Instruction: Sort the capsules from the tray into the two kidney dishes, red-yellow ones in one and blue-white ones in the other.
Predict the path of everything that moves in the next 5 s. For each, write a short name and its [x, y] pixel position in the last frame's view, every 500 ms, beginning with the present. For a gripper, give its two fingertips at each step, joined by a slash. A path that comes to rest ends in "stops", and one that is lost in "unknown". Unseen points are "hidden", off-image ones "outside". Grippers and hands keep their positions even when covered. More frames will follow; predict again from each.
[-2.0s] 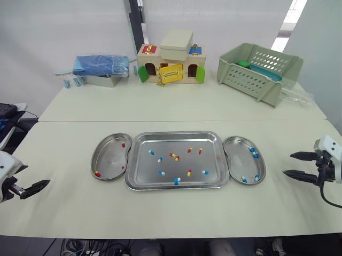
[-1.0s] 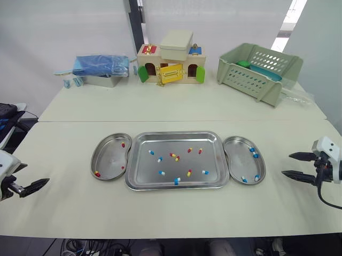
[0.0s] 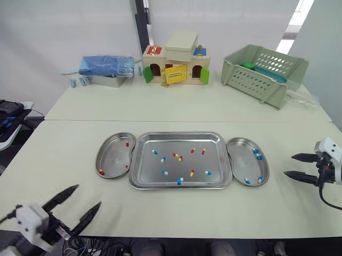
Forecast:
left gripper: [79, 185]/[102, 202] [93, 187]/[119, 202] [96, 190]/[121, 206] [98, 193]/[123, 209] [101, 195]/[125, 213] [99, 194]/[124, 211] [100, 193]/[125, 209] [100, 194]/[125, 210] [99, 194]/[124, 210] [109, 195]/[132, 217] [125, 197]/[142, 227]
right gripper: [291, 157]/[283, 172] [292, 153]/[284, 169] [279, 143]/[273, 161] [266, 133]/[262, 154] [253, 123]/[251, 146] [171, 138]/[162, 159] [152, 146]/[147, 160] [149, 149]/[145, 161] [150, 152]/[148, 157] [179, 144]/[179, 148] [231, 150]/[230, 154]

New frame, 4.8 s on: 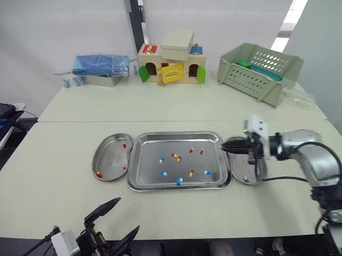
blue-white capsule: hidden [248, 160] [248, 178] [248, 178] [247, 178] [247, 178] [247, 178] hidden hidden hidden hidden
left gripper: [121, 197]/[140, 225] [131, 196]/[145, 230] [130, 197]/[145, 229] [108, 190]/[127, 216] [91, 187]/[113, 209] [93, 193]/[113, 215] [114, 196]/[132, 221] [117, 195]/[137, 219] [118, 195]/[138, 219] [122, 195]/[142, 221] [132, 196]/[149, 226]
right gripper: [221, 145]/[220, 148] [246, 157]/[245, 162] [251, 153]/[248, 174] [276, 148]/[271, 166] [296, 145]/[289, 162] [286, 145]/[280, 163] [204, 145]/[201, 168] [163, 160]/[158, 174] [163, 167]/[160, 174] [177, 168]/[176, 172] [213, 161]/[212, 164]

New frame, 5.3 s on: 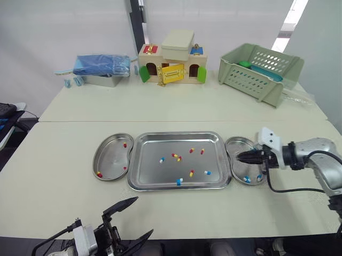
left gripper: [138, 196]/[153, 229] [134, 195]/[150, 225] [122, 193]/[141, 220] [107, 194]/[126, 219] [111, 193]/[130, 217] [109, 193]/[131, 214] [108, 194]/[131, 212] [108, 194]/[132, 211] [108, 193]/[133, 210] [110, 192]/[134, 209] [119, 193]/[140, 215]
right gripper: [237, 156]/[236, 159] [254, 151]/[250, 161] [273, 142]/[266, 160] [300, 142]/[290, 158] [265, 136]/[261, 155] [223, 144]/[219, 161] [182, 151]/[178, 167] [159, 156]/[156, 169] [159, 158]/[158, 163] [160, 158]/[158, 163] [171, 156]/[169, 161]

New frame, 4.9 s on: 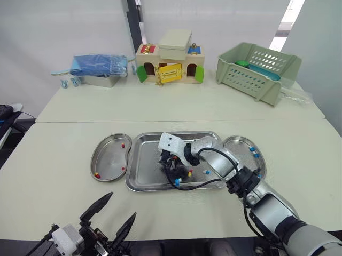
blue-white capsule: hidden [203, 157] [247, 159] [242, 154] [229, 147] [231, 147] [232, 147] [232, 147] [231, 147] hidden [231, 146]
left gripper: [113, 192]/[136, 212] [136, 194]/[151, 226] [149, 195]/[160, 232] [148, 196]/[160, 231] [148, 193]/[159, 228] [115, 194]/[132, 222] [91, 195]/[114, 216] [105, 194]/[128, 213] [116, 194]/[140, 212] [122, 195]/[147, 214] [101, 177]/[122, 196]
right gripper: [160, 157]/[158, 162] [200, 155]/[200, 161] [244, 156]/[243, 162] [248, 152]/[244, 167] [249, 150]/[245, 170] [276, 148]/[269, 166] [288, 146]/[281, 163] [244, 146]/[244, 167] [204, 147]/[209, 171] [170, 150]/[176, 174] [201, 155]/[206, 182]

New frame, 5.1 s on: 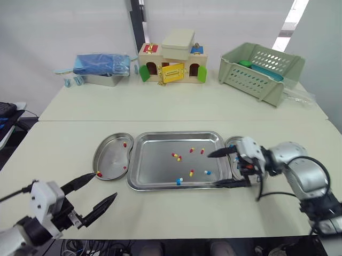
red-yellow capsule: [174, 155] [174, 155] [174, 155] [174, 155] [175, 155] [173, 155] [167, 156] [161, 157] [119, 149] [115, 157] [119, 167]
left gripper: [97, 173]/[117, 193] [121, 151]/[130, 177] [148, 142]/[149, 167] [159, 145]/[159, 168] [169, 147]/[168, 169] [174, 150]/[172, 168] [168, 152]/[167, 163] [162, 155]/[161, 158] [119, 148]/[120, 151] [109, 149]/[114, 155] [106, 146]/[119, 158]
right gripper: [207, 156]/[212, 183] [232, 186]/[232, 218] [236, 194]/[229, 225] [235, 190]/[225, 220] [234, 187]/[221, 215] [233, 185]/[219, 213] [232, 188]/[219, 216] [231, 190]/[219, 219] [225, 183]/[216, 214] stops

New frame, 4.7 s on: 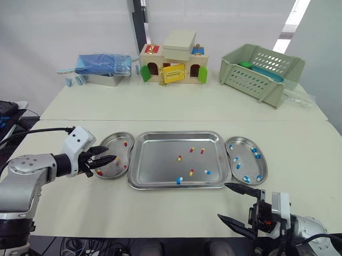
red-yellow capsule: [118, 161] [120, 171] stops
left gripper: [109, 148]/[117, 156] [105, 145]/[121, 159] [64, 153]/[84, 164] [18, 169]/[44, 180] [59, 174]/[81, 190] [99, 188]/[117, 210] [127, 203]/[144, 232] [134, 204]/[151, 236] [132, 206]/[151, 237] [132, 205]/[151, 235] [132, 204]/[151, 234]
right gripper: [224, 184]/[217, 214] [225, 181]/[218, 211] [258, 175]/[252, 198] [294, 159]/[283, 175] [288, 153]/[279, 171] [279, 150]/[274, 171] [247, 152]/[248, 177] [198, 155]/[201, 177] [179, 161]/[180, 176] [180, 167]/[180, 179] [180, 173]/[180, 183]

